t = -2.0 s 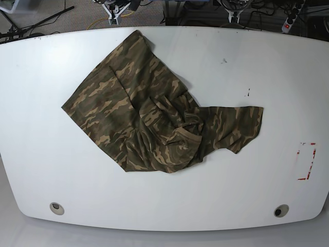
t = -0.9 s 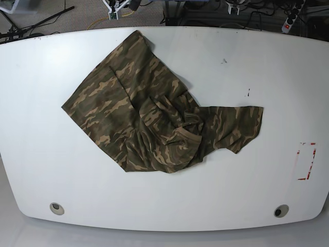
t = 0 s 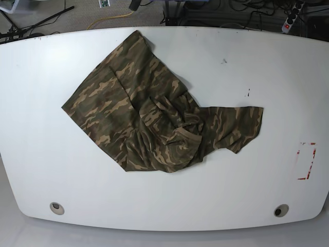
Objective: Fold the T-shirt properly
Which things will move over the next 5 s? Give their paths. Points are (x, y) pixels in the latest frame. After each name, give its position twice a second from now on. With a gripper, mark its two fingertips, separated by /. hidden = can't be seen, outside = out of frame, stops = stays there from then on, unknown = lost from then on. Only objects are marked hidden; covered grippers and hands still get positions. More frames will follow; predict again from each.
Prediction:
robot's left gripper: outside (267, 8)/(245, 4) (271, 25)/(248, 21) (271, 37)/(240, 33) (271, 46)/(241, 42) (271, 46)/(241, 42) (271, 46)/(241, 42) (272, 50)/(241, 46) (272, 54)/(241, 51) (268, 58)/(238, 55) (229, 64)/(199, 53)
robot's right gripper: outside outside (114, 20)/(108, 21) (119, 56)/(107, 58) (129, 96)/(113, 102) (156, 117)/(141, 127) (167, 129)/(153, 139) (165, 133)/(152, 140) (166, 126)/(153, 133) (160, 131)/(159, 131) (167, 183)/(167, 183)

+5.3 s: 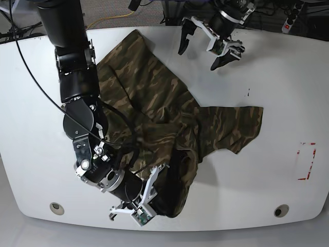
camouflage T-shirt: (154, 121) (154, 122) (154, 122) (154, 122) (161, 121) (177, 121) (204, 144) (238, 193) (221, 171) (198, 133) (196, 122)
robot's left gripper: (209, 68)/(181, 54) (182, 64)/(157, 49) (179, 76)/(154, 64) (176, 89)/(155, 80) (172, 85)/(171, 85) (216, 106)/(216, 106) (270, 135)/(270, 135) (326, 171)/(326, 171) (307, 143)/(307, 143) (283, 98)/(283, 98) (280, 73)/(280, 72)
robot's right gripper: (163, 215)/(162, 215) (158, 220)/(157, 221) (157, 216)/(157, 217) (157, 216)/(156, 217) (140, 224)/(139, 225) (123, 246)/(123, 246) outside outside (67, 236)/(67, 236) (73, 155)/(72, 155) (77, 117)/(76, 117)

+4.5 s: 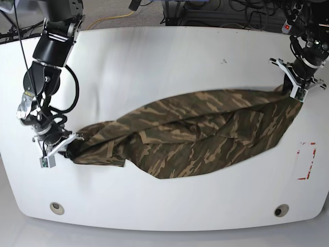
camouflage T-shirt: (198, 133) (196, 122) (194, 114) (194, 114) (194, 114) (196, 113) stops
robot's left gripper: (283, 98)/(283, 98) (280, 73)/(280, 72) (282, 71)/(282, 71) (282, 71)/(282, 71) (282, 71)/(282, 71) (282, 71)/(282, 71) (282, 71)/(282, 71) (283, 71)/(282, 71) (282, 72)/(282, 72) (283, 75)/(282, 75) (282, 75)/(282, 74)
robot's right gripper: (73, 155)/(72, 155) (77, 117)/(76, 117) (79, 96)/(77, 96) (98, 109)/(76, 117) (149, 122)/(132, 135) (155, 126)/(139, 134) (166, 119)/(158, 123) (167, 118)/(156, 125) (167, 112)/(157, 118) (168, 114)/(155, 122) (161, 117)/(157, 120)

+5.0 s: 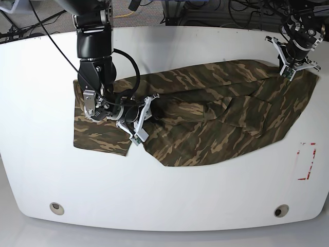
camouflage T-shirt: (195, 112) (195, 112) (180, 111) (176, 109) (175, 109) (174, 109) (174, 110) (175, 110) (176, 108) stops
robot's left gripper: (282, 75)/(282, 74) (283, 79)/(283, 79) (255, 83)/(254, 83) (246, 79)/(246, 79) (249, 82)/(248, 81) (250, 81)/(250, 81) (251, 91)/(251, 91) (281, 84)/(269, 76) (311, 88)/(291, 83) (323, 78)/(306, 79) (312, 79)/(297, 81)
robot's right gripper: (161, 117)/(157, 120) (152, 124)/(151, 124) (117, 109)/(117, 109) (116, 89)/(112, 91) (125, 93)/(102, 104) (113, 97)/(109, 99) (113, 102)/(112, 103) (113, 101)/(113, 101) (114, 101)/(113, 101) stops

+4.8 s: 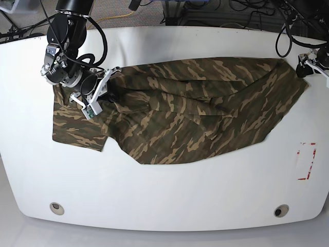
camouflage T-shirt: (177, 107) (176, 107) (175, 107) (175, 107) (178, 103) (160, 113) (136, 149) (172, 201) (170, 176) (167, 151) (167, 129)
robot's left gripper: (318, 77)/(302, 80) (306, 85)/(290, 87) (299, 92)/(285, 96) (285, 93)/(285, 93) (295, 95)/(294, 95) (267, 140)/(267, 140) (269, 193)/(268, 193) (315, 243)/(314, 243) (322, 241)/(321, 240) (298, 171)/(298, 171) (286, 101)/(285, 101)
robot's right gripper: (116, 100)/(116, 101) (116, 100)/(115, 101) (116, 101)/(116, 101) (119, 100)/(119, 100) (102, 103)/(102, 103) (75, 136)/(74, 137) (55, 193)/(54, 193) outside (30, 239)/(29, 239) (46, 157)/(45, 157) (72, 104)/(71, 104)

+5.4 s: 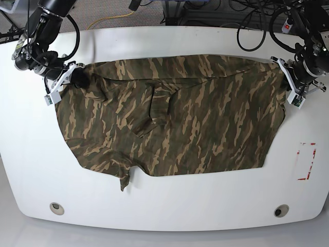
camouflage T-shirt: (169, 114) (170, 108) (170, 107) (170, 107) (171, 106) (172, 105) (167, 112) (165, 113) stops
robot's left gripper: (283, 92)/(282, 91) (289, 87)/(289, 87) (294, 85)/(293, 84) (294, 85)/(293, 84) (294, 85)/(294, 84) (300, 82)/(299, 82) (295, 105)/(294, 105) (287, 118)/(286, 118) (295, 123)/(276, 124) (300, 127)/(280, 123) (289, 115)/(269, 108)
robot's right gripper: (85, 85)/(84, 85) (88, 68)/(88, 68) (95, 67)/(82, 70) (105, 81)/(91, 85) (101, 72)/(101, 72) (86, 65)/(86, 65) (75, 71)/(74, 71) (71, 78)/(71, 78) (74, 80)/(73, 80) (75, 80)/(69, 81) (66, 72)/(51, 72)

